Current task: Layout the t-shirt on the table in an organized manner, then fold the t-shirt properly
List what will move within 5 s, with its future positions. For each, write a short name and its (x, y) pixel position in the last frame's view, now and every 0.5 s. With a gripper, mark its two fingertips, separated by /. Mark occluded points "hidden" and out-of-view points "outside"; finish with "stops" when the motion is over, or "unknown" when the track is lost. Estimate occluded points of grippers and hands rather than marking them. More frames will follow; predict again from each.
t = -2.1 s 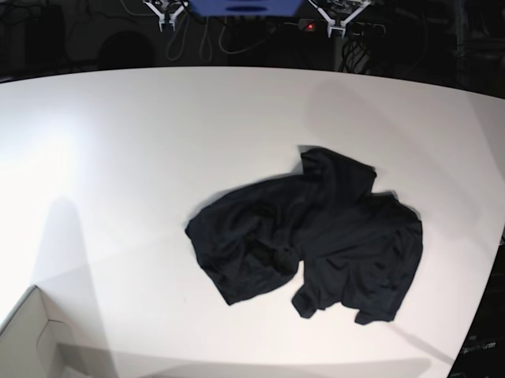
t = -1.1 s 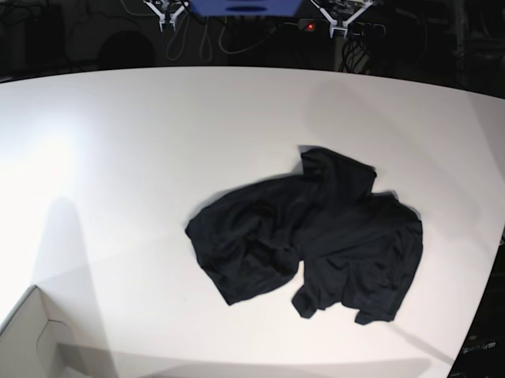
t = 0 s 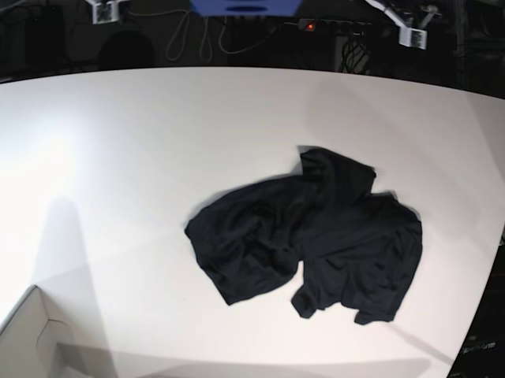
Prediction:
black t-shirt: (316, 239) (316, 239) (316, 239) (316, 239) (316, 239) (316, 239) (295, 241) (268, 242) (221, 237) (211, 232) (211, 227)
robot's left gripper: (377, 33)/(376, 33) (422, 112)/(421, 112) (474, 172)/(460, 181) (438, 220)/(416, 240) (437, 189)/(408, 200) (474, 127)/(448, 143) (481, 134)/(456, 151) (483, 151)/(459, 169) (447, 177)/(420, 192) (347, 210)/(315, 220) (313, 228)/(305, 230)
robot's right gripper: (121, 19)/(120, 19) (113, 126)/(111, 126) (199, 187)/(171, 189) (170, 174)/(144, 172) (212, 235)/(183, 239) (236, 280)/(210, 286) (216, 265)/(214, 266) (96, 285)/(94, 284) (56, 181)/(54, 180) (58, 167)/(36, 159) (58, 158)/(35, 150)

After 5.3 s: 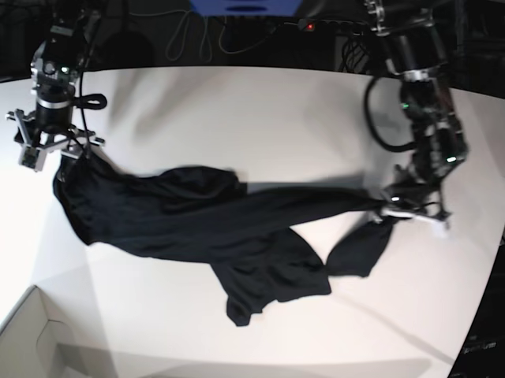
black t-shirt: (211, 224) (268, 208) (276, 205) (275, 205) (267, 205) (260, 205) (254, 201) (254, 188) (254, 187) (263, 190) (307, 205)
robot's left gripper: (379, 221)/(378, 221) (463, 173)/(462, 174) (457, 169)/(457, 170) (457, 171)/(456, 171) (459, 206)/(459, 207) (438, 229)/(438, 230) (412, 168)/(411, 169) (416, 198)/(402, 215) (361, 241)/(346, 258) (348, 254)/(347, 255) (451, 260)/(451, 260)
robot's right gripper: (59, 174)/(36, 165) (132, 212)/(105, 210) (199, 214)/(169, 216) (181, 229)/(179, 229) (114, 322)/(112, 322) (52, 249)/(50, 249) (60, 163)/(58, 162) (75, 144)/(57, 140) (75, 143)/(56, 139) (74, 147)/(56, 142) (77, 152)/(59, 148)

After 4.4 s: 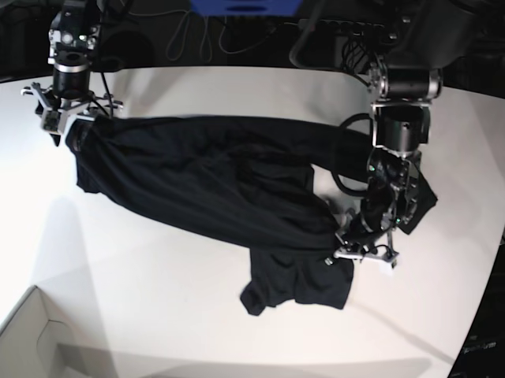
black t-shirt: (254, 187) (298, 202) (327, 210) (330, 209) (330, 209) (327, 206) (323, 202) (327, 195) (330, 190) (323, 194) (311, 201)
robot's left gripper: (341, 252)/(340, 252) (449, 280)/(448, 281) (443, 173)/(443, 174) (456, 171)/(449, 191) (473, 169)/(466, 188) (491, 169)/(486, 190) (456, 241)/(448, 262) (367, 290)/(346, 304) (356, 266)/(332, 270) (400, 279)/(399, 280) (462, 260)/(461, 261)
robot's right gripper: (74, 146)/(56, 142) (76, 149)/(58, 145) (107, 194)/(87, 192) (168, 285)/(142, 285) (199, 269)/(177, 270) (195, 258)/(190, 259) (168, 264)/(165, 264) (172, 173)/(168, 173) (167, 161)/(163, 162) (144, 161)/(141, 162) (113, 162)/(112, 162)

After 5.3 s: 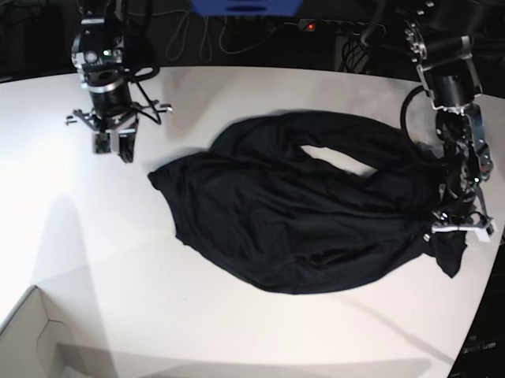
black t-shirt: (309, 202) (309, 202) (309, 207) (309, 220) (296, 221) (285, 224) (278, 231) (270, 238) (266, 241) (265, 241) (269, 238)
robot's left gripper: (446, 236)/(445, 237) (449, 238)/(448, 239) (454, 257)/(453, 258) (420, 351)/(419, 352) (397, 328)/(368, 340) (455, 250)/(428, 269) (457, 205)/(432, 224) (489, 161)/(466, 181) (455, 187)/(431, 207) (419, 209)/(392, 225) (413, 204)/(412, 205)
robot's right gripper: (127, 160)/(127, 160) (167, 247)/(149, 248) (195, 249)/(175, 251) (140, 244)/(121, 243) (114, 232)/(95, 230) (124, 209)/(101, 209) (168, 153)/(145, 155) (124, 222)/(104, 223) (96, 215)/(74, 211) (170, 123)/(146, 124) (194, 108)/(170, 110)

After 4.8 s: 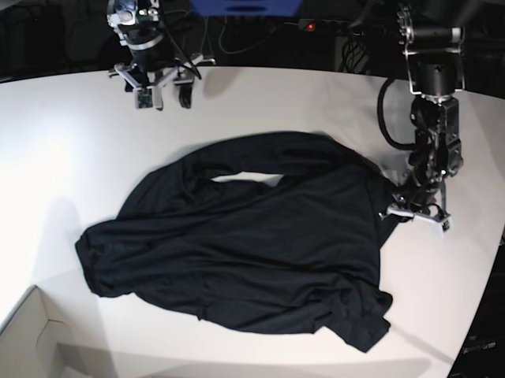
black t-shirt: (265, 241) (277, 233) (280, 223) (270, 211) (270, 209) (270, 206) (270, 204) (269, 204) (264, 205) stops
robot's left gripper: (398, 215)/(397, 216) (462, 197)/(461, 197) (466, 191)/(465, 192) (464, 195)/(463, 195) (463, 179)/(455, 187) (480, 158)/(466, 178) (461, 144)/(450, 162) (448, 172)/(448, 173) (423, 216)/(422, 217) (409, 217)/(392, 227) (419, 196)/(400, 209)
robot's right gripper: (186, 105)/(162, 106) (201, 152)/(174, 154) (191, 163)/(182, 164) (177, 108)/(175, 108) (172, 107)/(156, 110) (174, 116)/(152, 120) stops

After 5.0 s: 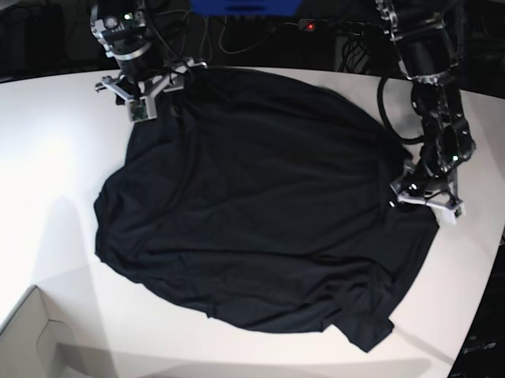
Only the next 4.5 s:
black t-shirt: (264, 205) (264, 205) (264, 205) (285, 199) (288, 196) (285, 195) (271, 208) (266, 209) (263, 208) (259, 209)
robot's left gripper: (419, 196)/(400, 209) (413, 201)/(405, 207) (420, 220)/(419, 220) (486, 155)/(485, 156) (468, 127)/(468, 128) (467, 128)/(467, 128) (455, 158)/(455, 159) (444, 167)/(444, 167) (439, 221)/(438, 221) (415, 234)/(415, 234)
robot's right gripper: (175, 113)/(153, 116) (175, 113)/(152, 117) (175, 113)/(152, 117) (175, 113)/(152, 117) (178, 110)/(152, 114) (154, 150)/(144, 151) (114, 177)/(112, 177) (99, 169)/(86, 169) (114, 131)/(91, 129) (173, 99)/(149, 101)

